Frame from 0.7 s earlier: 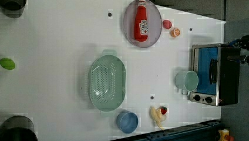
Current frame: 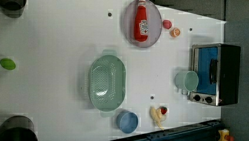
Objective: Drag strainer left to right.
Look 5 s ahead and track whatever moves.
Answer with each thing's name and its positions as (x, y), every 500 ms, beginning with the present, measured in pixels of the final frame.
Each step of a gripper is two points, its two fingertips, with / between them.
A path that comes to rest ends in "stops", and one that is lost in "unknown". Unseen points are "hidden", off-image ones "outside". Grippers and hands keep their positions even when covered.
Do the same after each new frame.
green oval strainer: (108, 83) (108, 83) (108, 83) (108, 83) (108, 83) (108, 83) (110, 82) (118, 81) (131, 80) (142, 76) (152, 74)
black two-finger gripper: outside outside (117, 79)/(128, 97) (110, 75)/(117, 94) (104, 74)/(109, 93) (107, 75)/(111, 93) (113, 70)/(116, 88) (123, 68)/(125, 86) (137, 67)/(138, 85) (150, 63)/(150, 80) (158, 62)/(158, 78)

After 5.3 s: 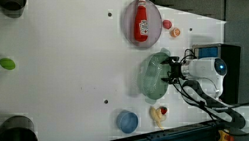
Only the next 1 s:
green oval strainer: (156, 76) (164, 76) (169, 78)
black two-finger gripper: (160, 63)/(161, 79) (169, 64)/(170, 80) (173, 65)/(174, 80)

